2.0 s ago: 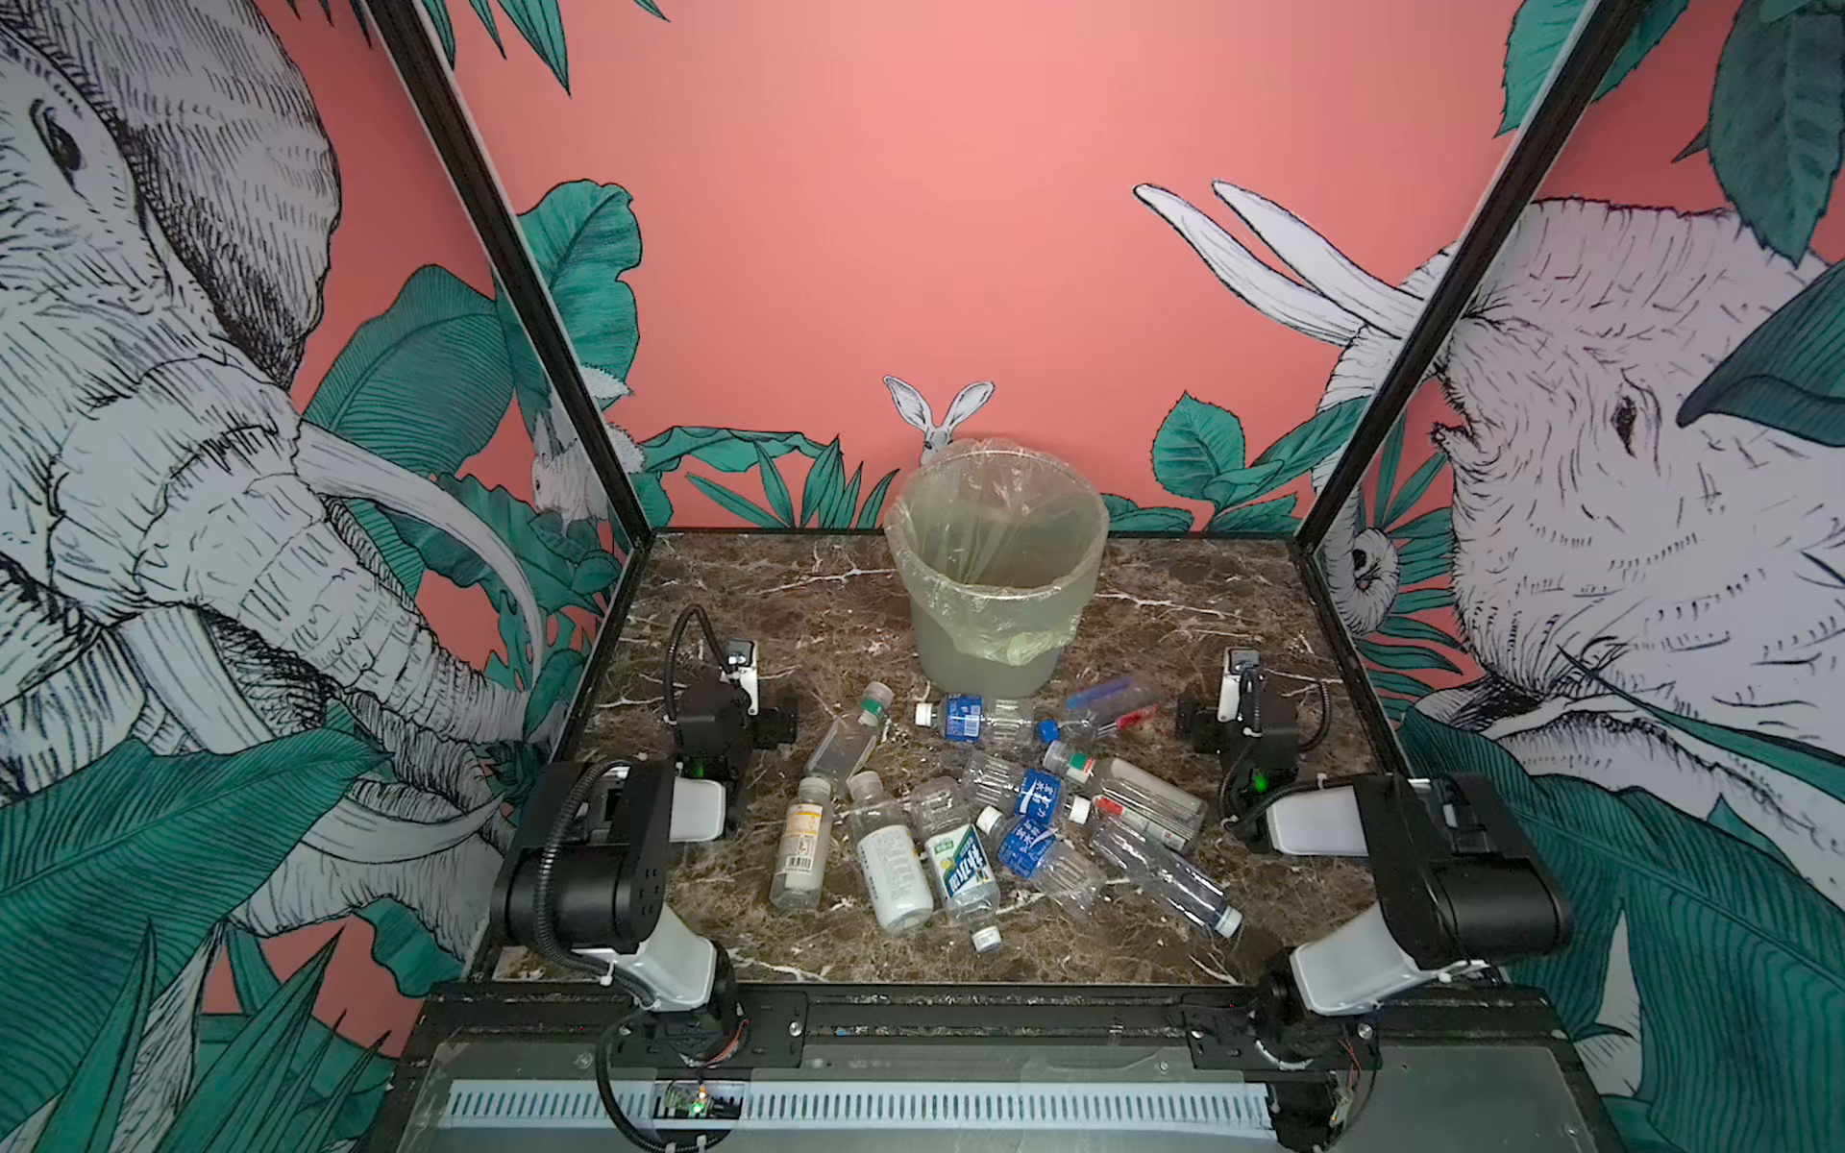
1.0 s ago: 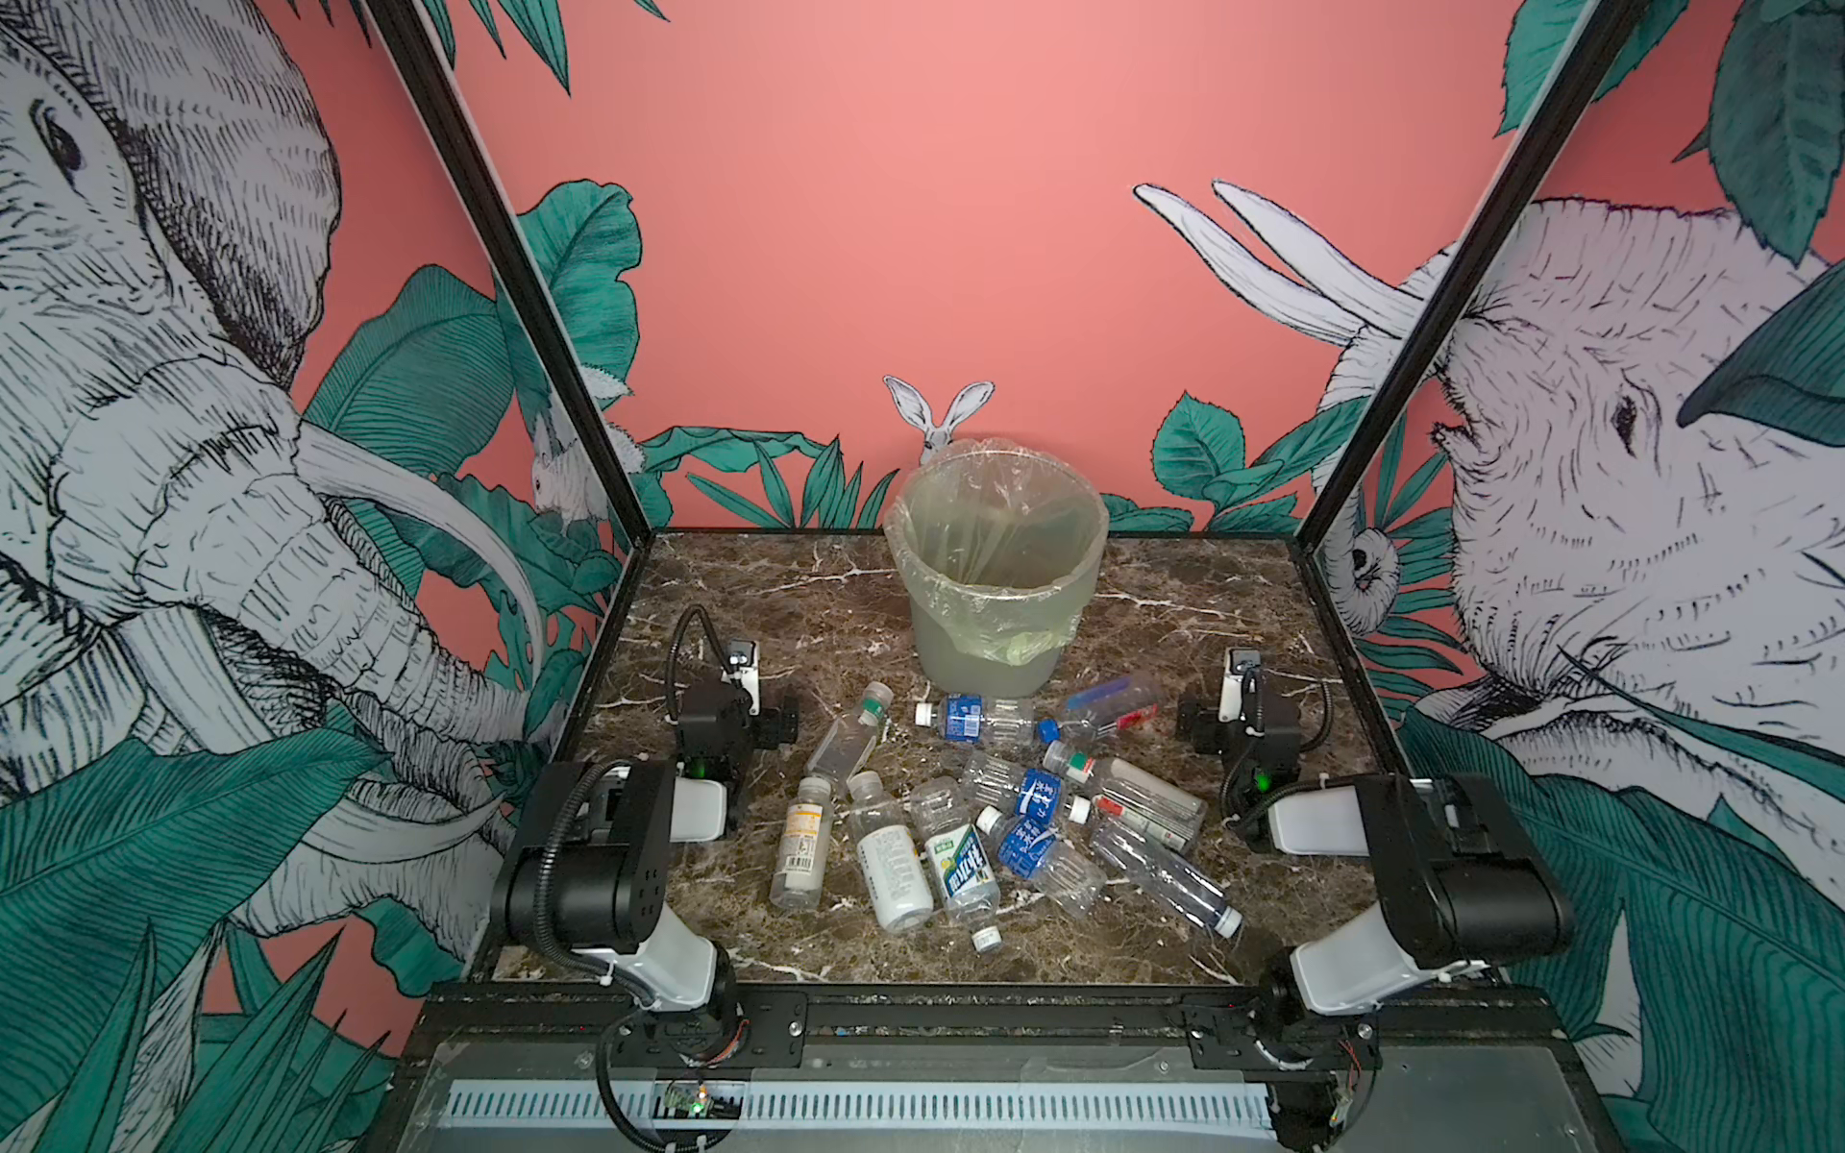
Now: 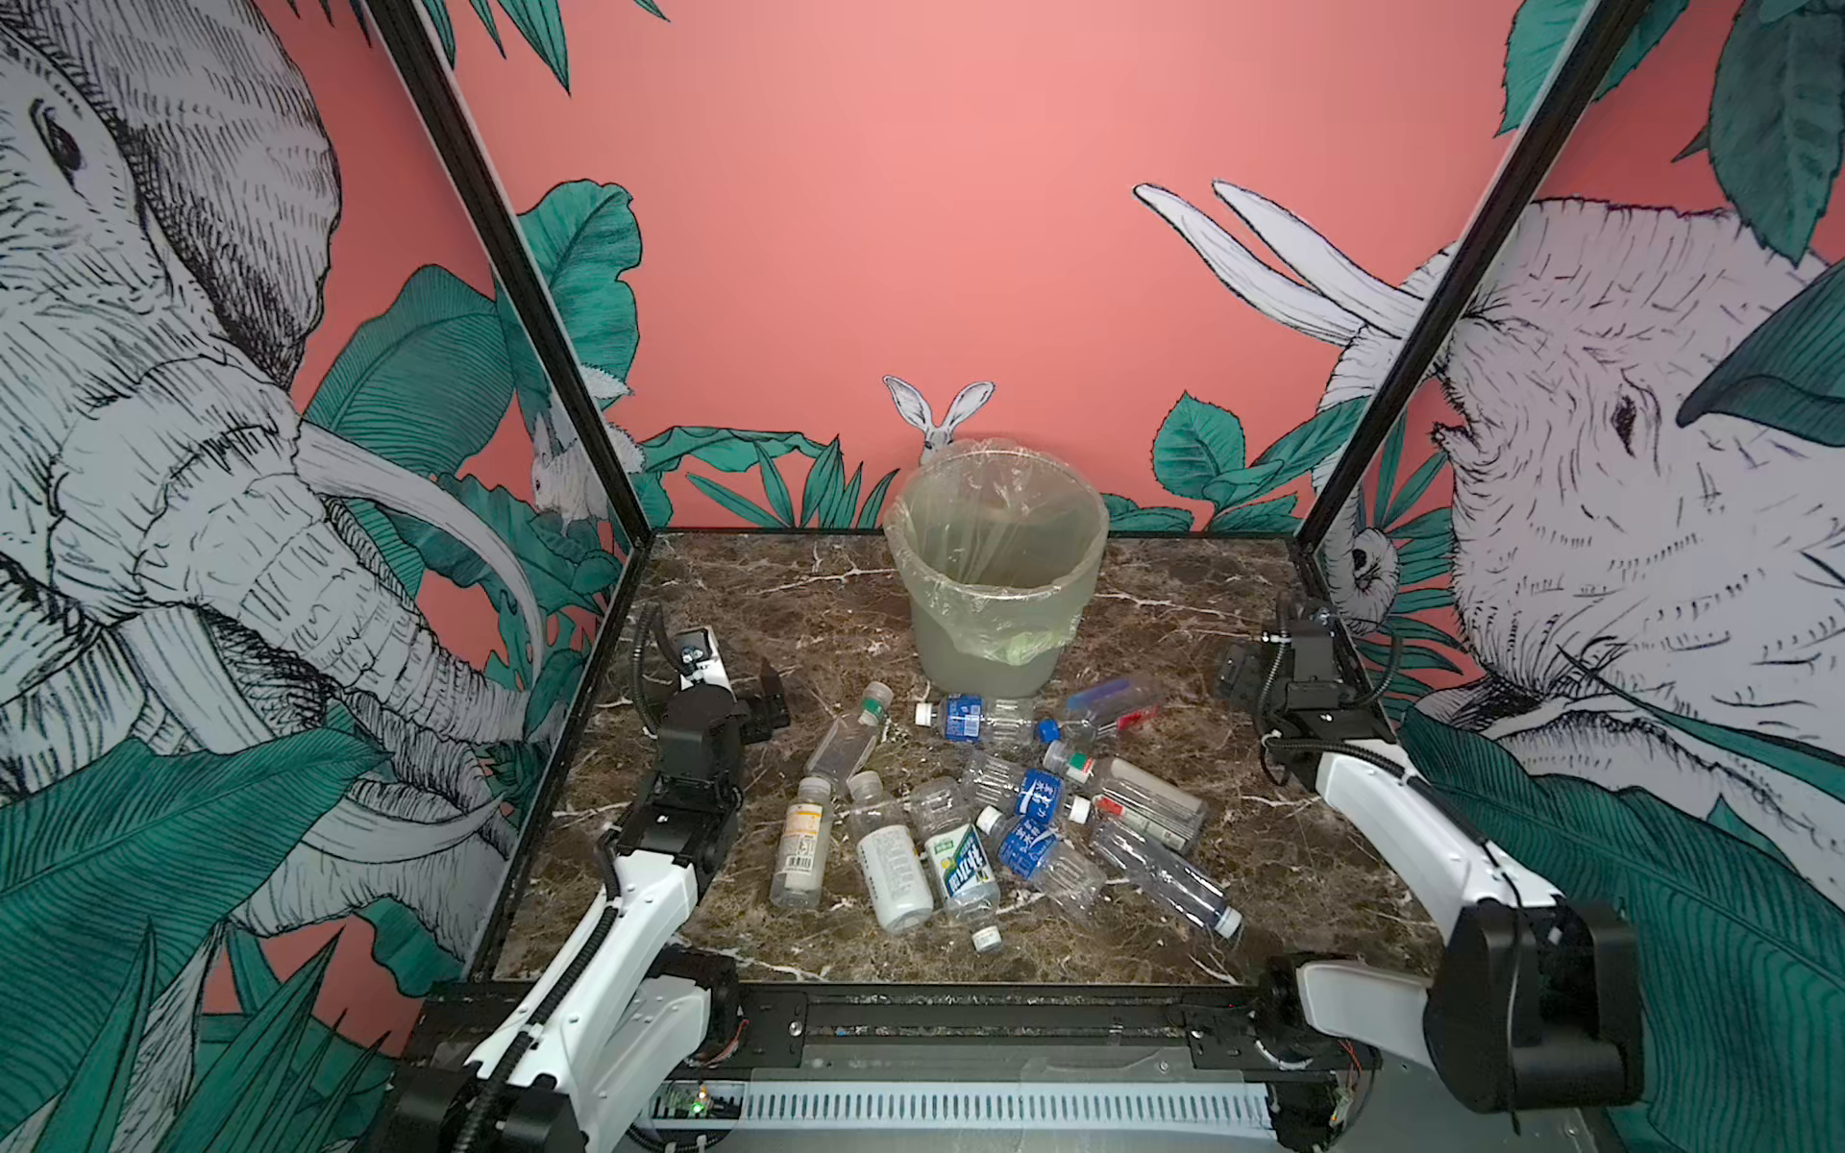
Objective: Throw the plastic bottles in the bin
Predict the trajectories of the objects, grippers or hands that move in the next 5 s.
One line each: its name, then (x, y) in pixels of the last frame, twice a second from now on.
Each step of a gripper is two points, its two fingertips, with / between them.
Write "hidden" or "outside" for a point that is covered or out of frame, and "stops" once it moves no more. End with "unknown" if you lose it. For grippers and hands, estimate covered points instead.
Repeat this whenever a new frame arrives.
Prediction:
clear bottle with green neck band: (848, 738) (848, 738) (848, 738) (848, 738) (850, 738) (846, 730) (830, 700) (827, 677) (856, 545) hidden hidden
left gripper: (712, 666)/(770, 663) (770, 691)/(825, 697) (817, 716)/(872, 728) (827, 738)/(885, 750) (827, 740)/(881, 755) (826, 734)/(869, 745) (807, 714)/(850, 720) (801, 697)/(850, 700) (834, 566)/(889, 569) (892, 491)/(947, 497) (855, 559)/(912, 560)
right gripper: (1225, 657)/(1277, 657) (1158, 717)/(1212, 717) (1141, 746)/(1196, 743) (1139, 775)/(1193, 772) stops

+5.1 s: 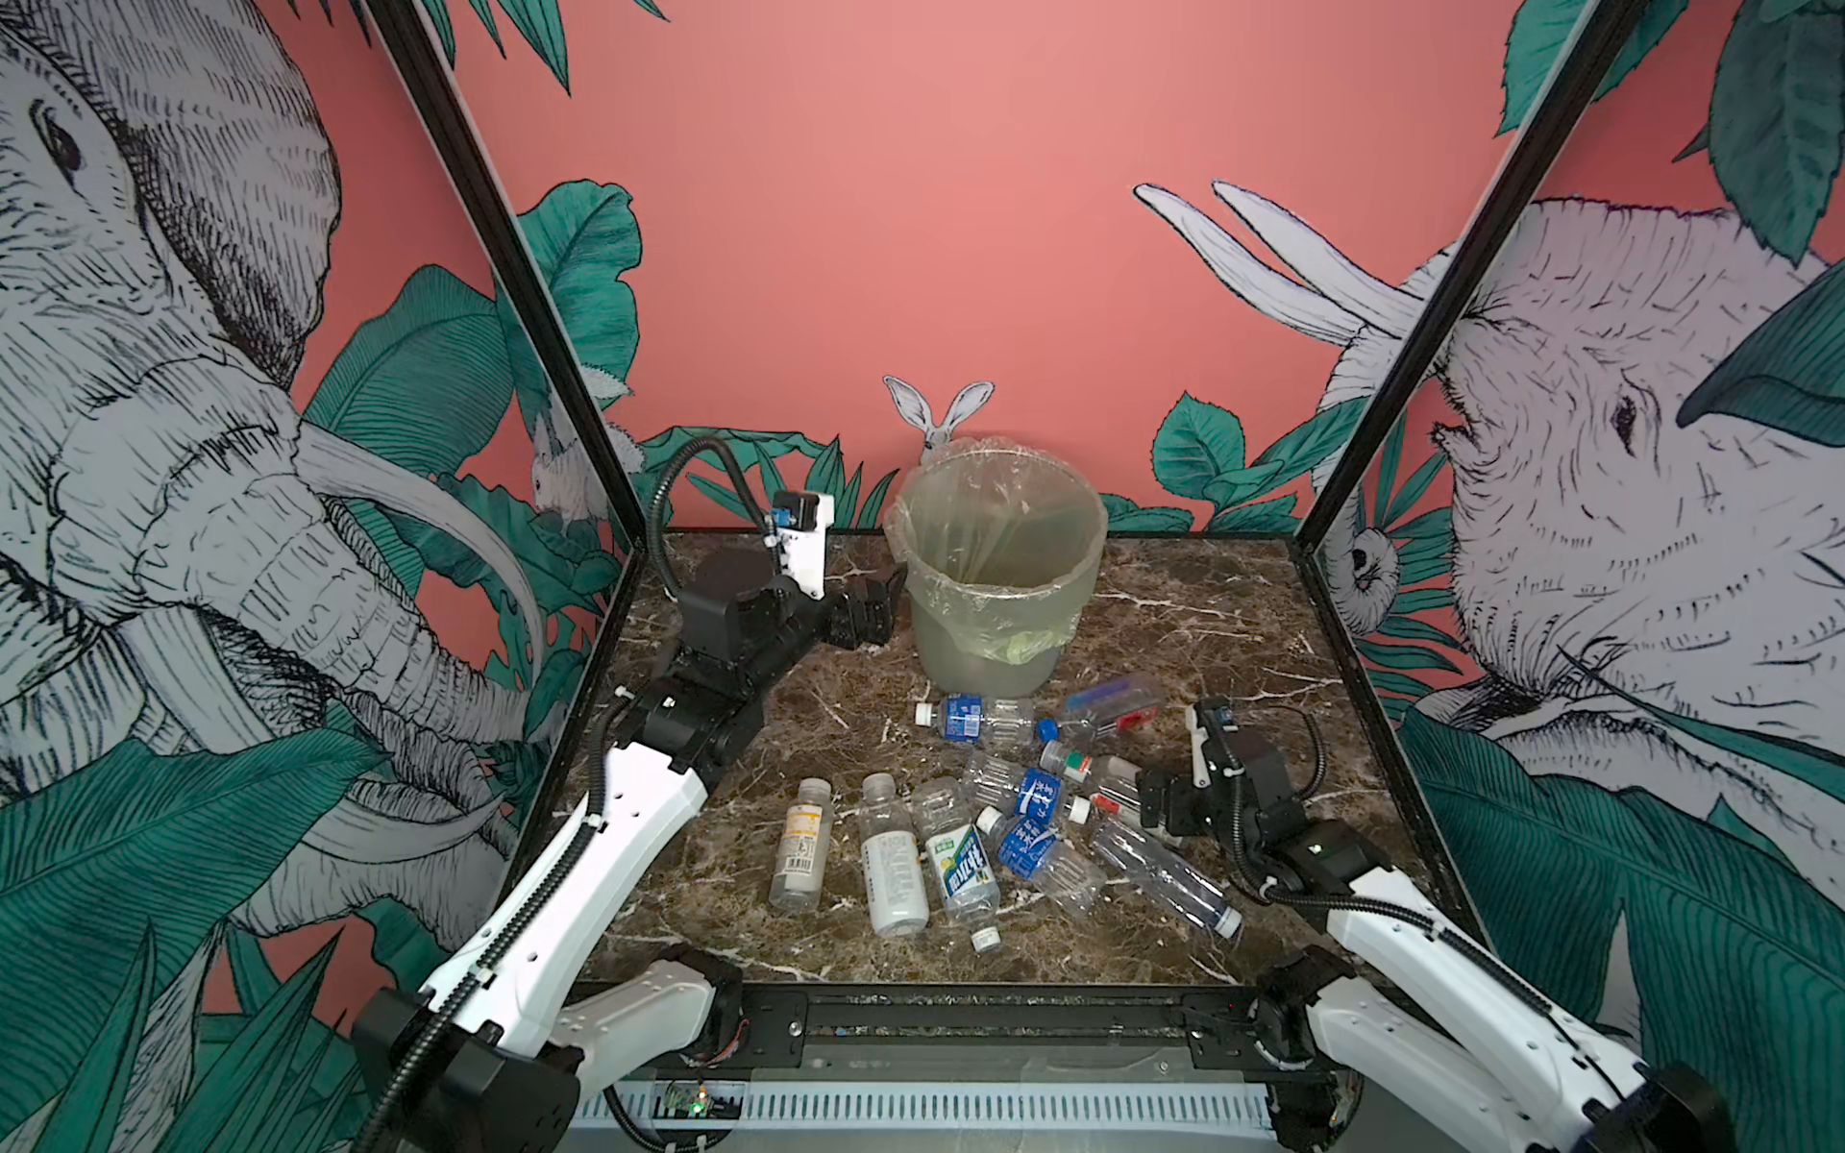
square clear bottle with white cap: (1133, 796) (1133, 796) (1126, 794) (1124, 791) (1123, 786) (1117, 781) (1116, 777) (1131, 772) (1139, 757) (1145, 745) (1156, 724)
left gripper: (848, 571)/(905, 571) (825, 692)/(882, 695) (817, 741)/(875, 744) stops
right gripper: (1139, 770)/(1194, 767) (1116, 752)/(1168, 741) (1102, 775)/(1147, 749) (1097, 777)/(1141, 752) (1094, 775)/(1138, 752) (1086, 772)/(1131, 749) (1084, 768)/(1127, 748) (1099, 761)/(1140, 744) (1111, 756)/(1154, 742) (1127, 768)/(1174, 754) (1130, 749)/(1182, 738)

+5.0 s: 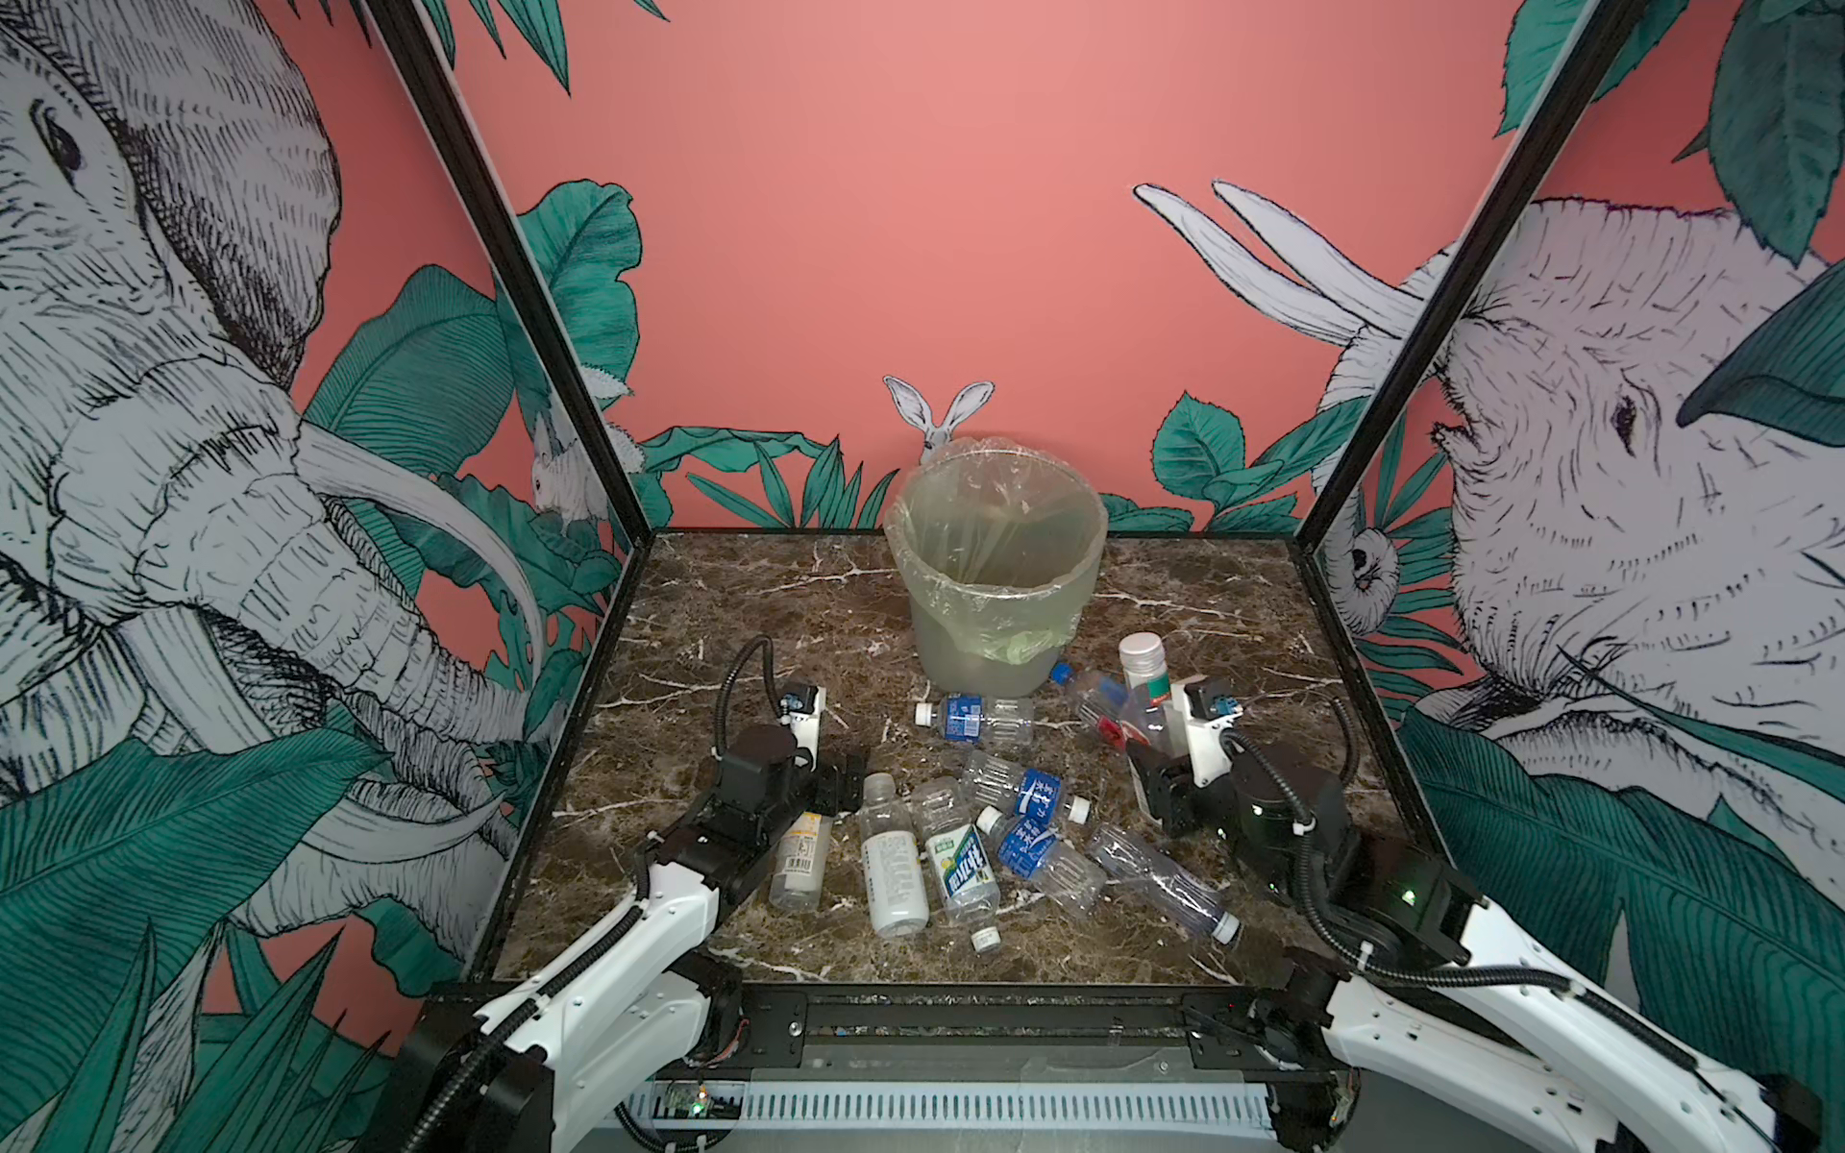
square clear bottle with white cap: (1156, 724) (1102, 590) (1020, 490) hidden hidden hidden hidden hidden hidden hidden hidden
right gripper: (1130, 749)/(1182, 738) (1075, 587)/(1131, 578) (1023, 472)/(1079, 467) (1066, 571)/(1123, 564) (1035, 693)/(1084, 673) (987, 793)/(1029, 762) (925, 822)/(971, 794) (911, 837)/(963, 811) (911, 842)/(962, 818) (916, 836)/(965, 816) (947, 832)/(996, 816)

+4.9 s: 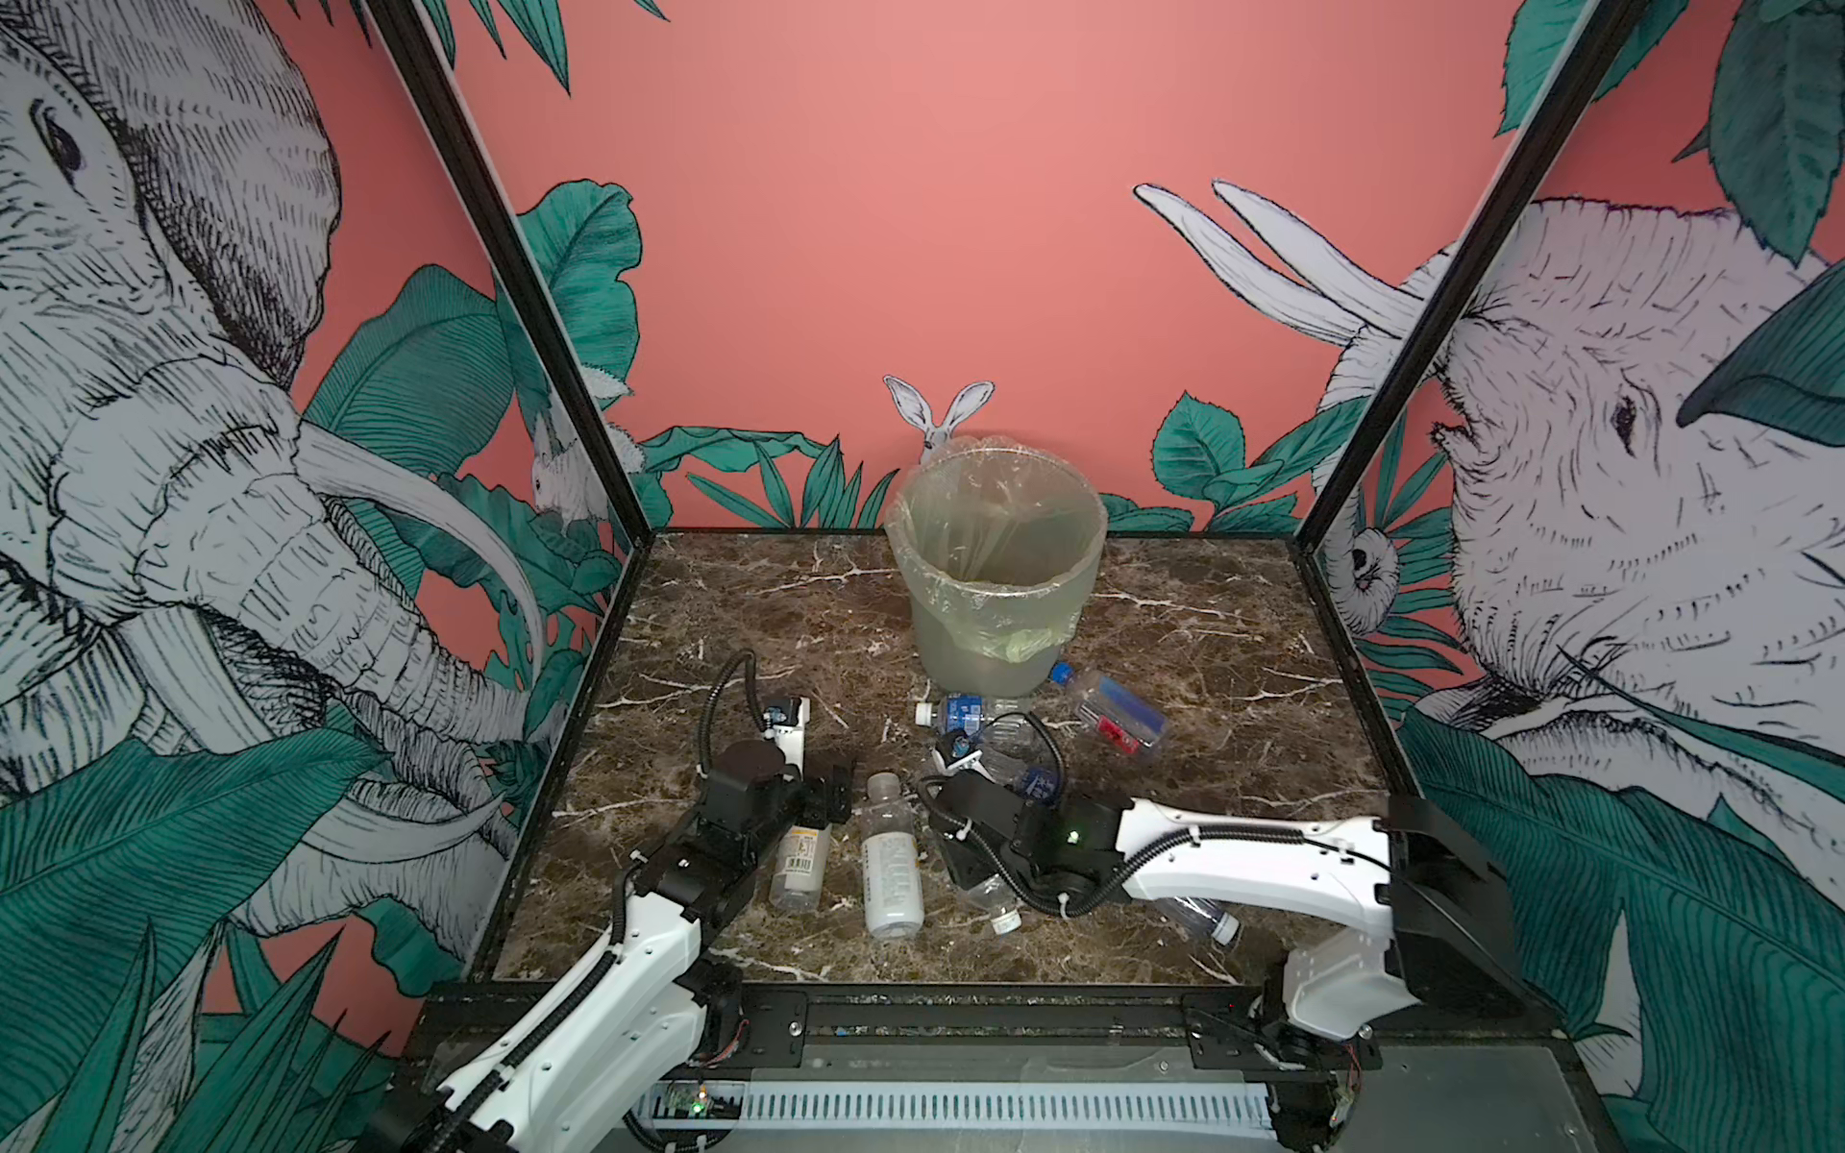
bottle with green and white label: (966, 842) (1015, 816) (1084, 739) (1082, 507) (1006, 539) hidden hidden hidden hidden hidden hidden
left gripper: (796, 761)/(853, 764) (799, 758)/(856, 761) (799, 758)/(856, 761) (801, 755)/(859, 758) (801, 755)/(859, 758) (797, 758)/(854, 761) (806, 763)/(863, 766) (845, 775)/(902, 781) (868, 813)/(928, 822) (868, 845)/(934, 850) (868, 859)/(933, 865)
right gripper: (937, 836)/(986, 819) (986, 819)/(1038, 804) (1046, 749)/(1108, 741) (1040, 498)/(1109, 492) (960, 456)/(1025, 451) (1042, 559)/(1101, 553) (1100, 700)/(1155, 692) (1142, 778)/(1196, 773) stops

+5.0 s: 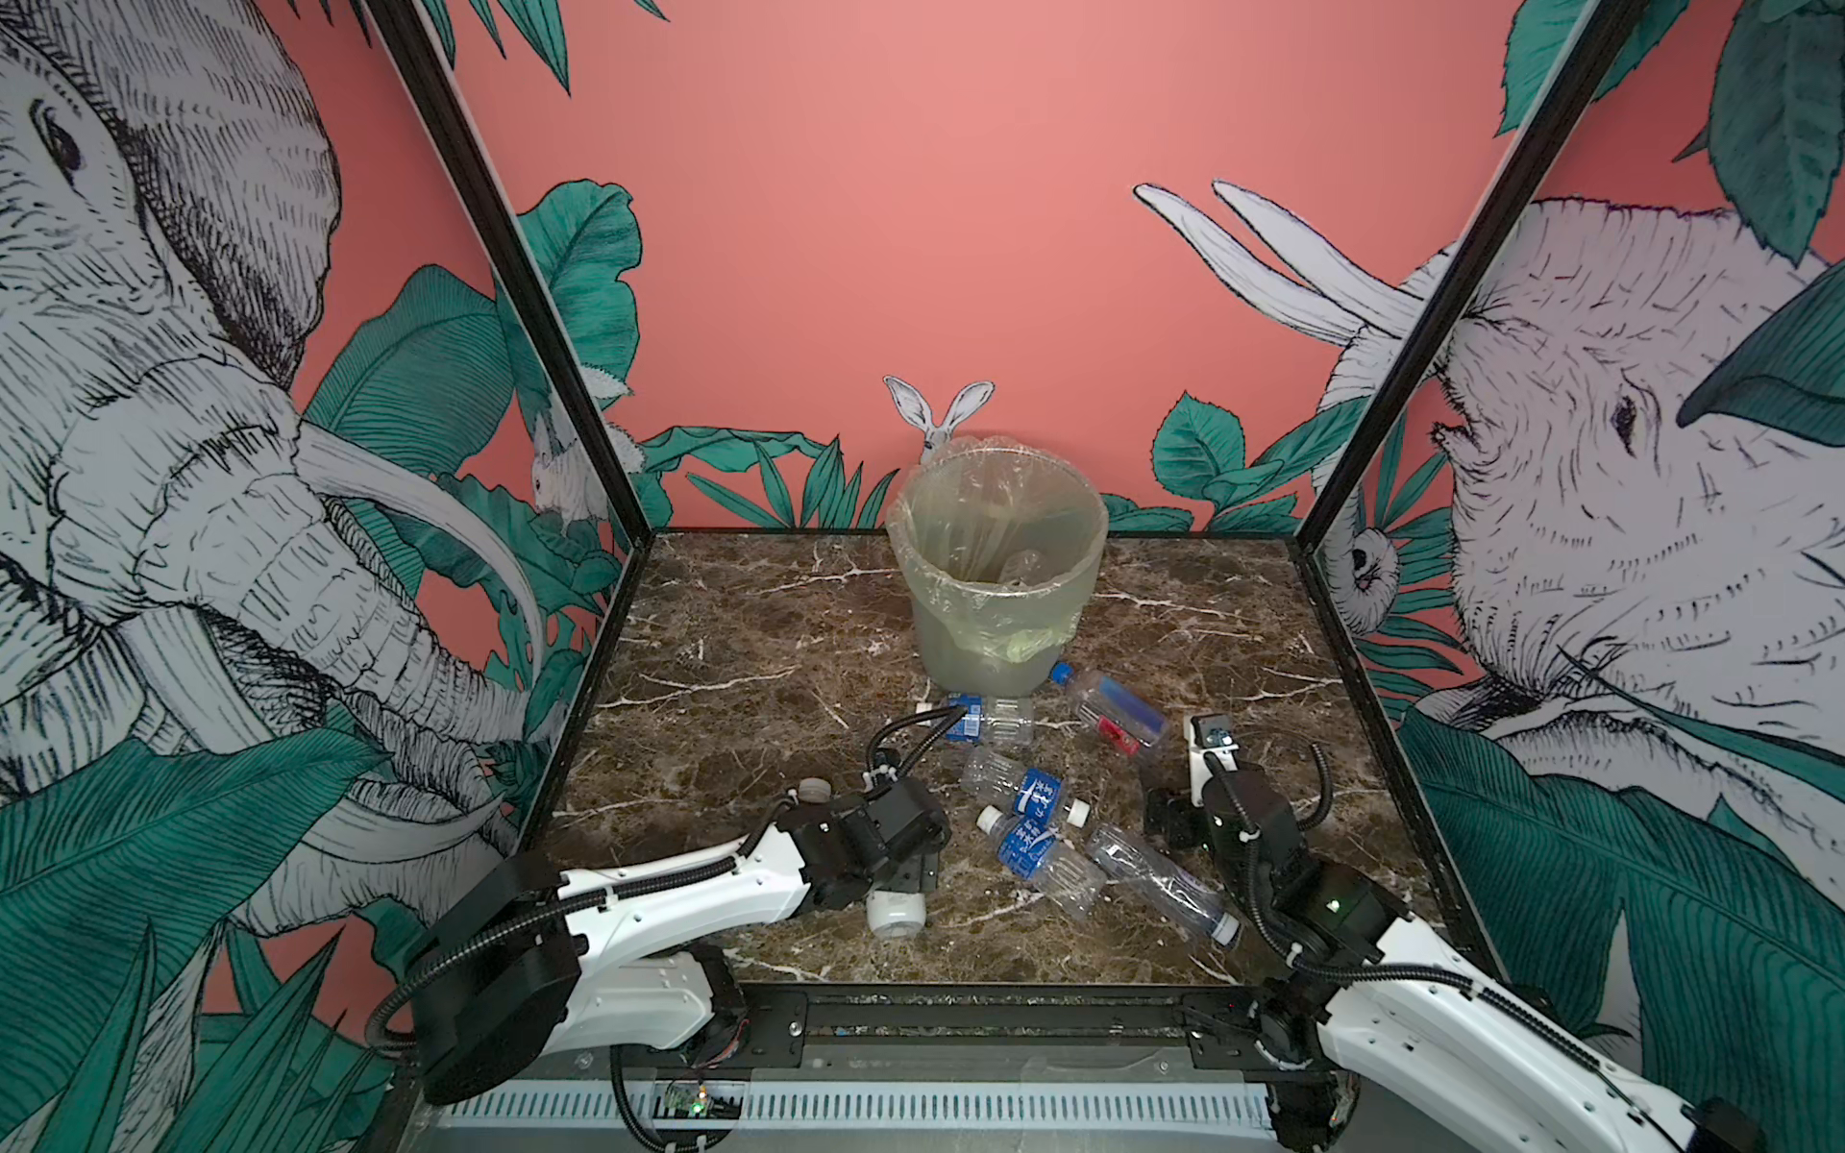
bottle with white label: (894, 859) (894, 856) (888, 836) (873, 805) (889, 707) (959, 555) (983, 547) (983, 565) stops
left gripper: (868, 859)/(934, 865) (868, 865)/(925, 871) (862, 842)/(917, 850) (845, 816)/(900, 824) (862, 726)/(918, 738) (935, 545)/(991, 554) (943, 493)/(1001, 498) (865, 565)/(923, 571) (825, 689)/(883, 692) (808, 753)/(866, 756) (796, 798)/(856, 801)

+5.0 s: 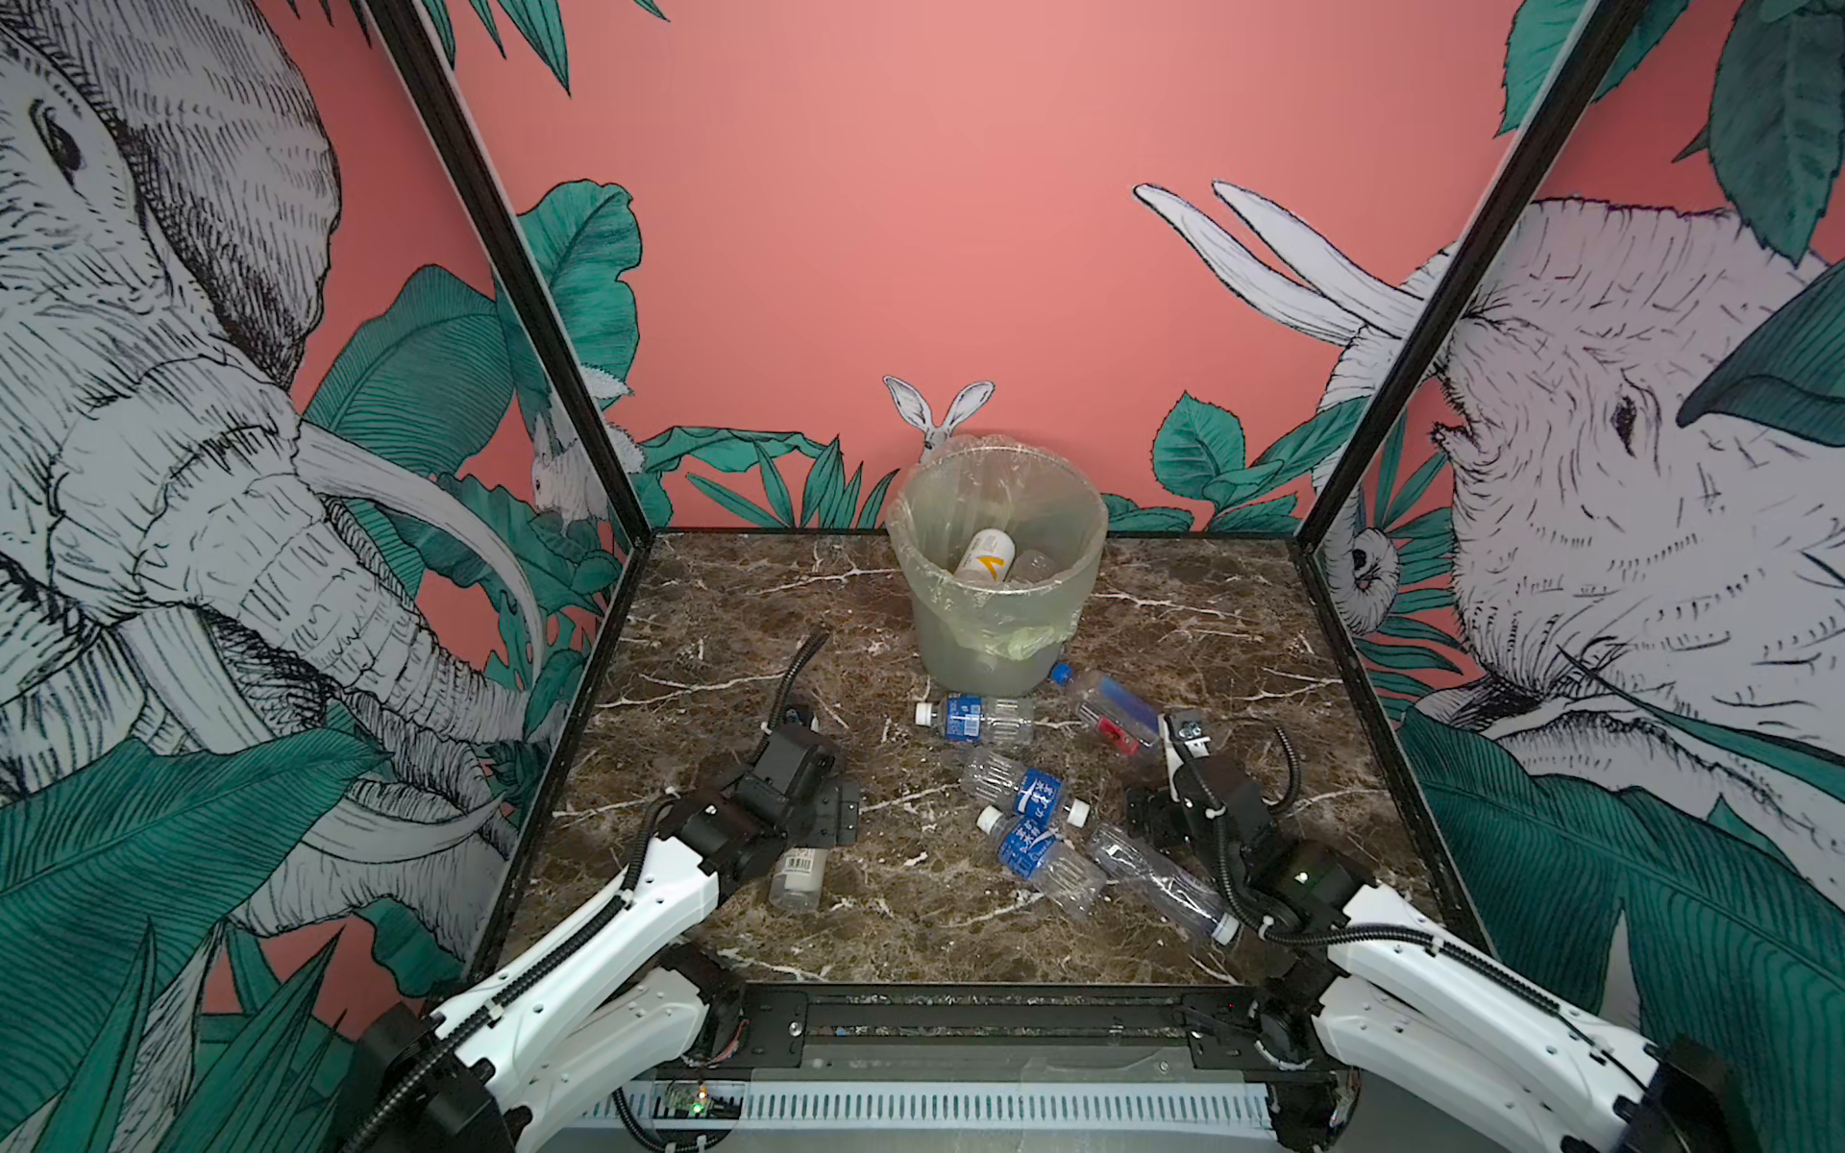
bottle with yellow label: (801, 847) (801, 847) (808, 845) (814, 845) (819, 829) (825, 808) (825, 775) (868, 641) (956, 469) (977, 503) (998, 537)
left gripper: (796, 798)/(856, 801) (789, 821)/(852, 824) (787, 840)/(850, 843) (791, 845)/(844, 847) (795, 832)/(845, 835) (800, 815)/(851, 818) (799, 783)/(855, 785) (842, 651)/(899, 652) (915, 493)/(972, 496) (890, 562)/(948, 566) (866, 631)/(924, 636)
right gripper: (1127, 790)/(1182, 784) (1127, 790)/(1182, 784) (1127, 790)/(1182, 784) (1127, 790)/(1182, 784) (1126, 790)/(1181, 784) (1125, 790)/(1180, 784) (1124, 790)/(1179, 784) (1125, 790)/(1180, 784) (1123, 785)/(1177, 778) (1110, 769)/(1164, 758) (1098, 754)/(1151, 739)

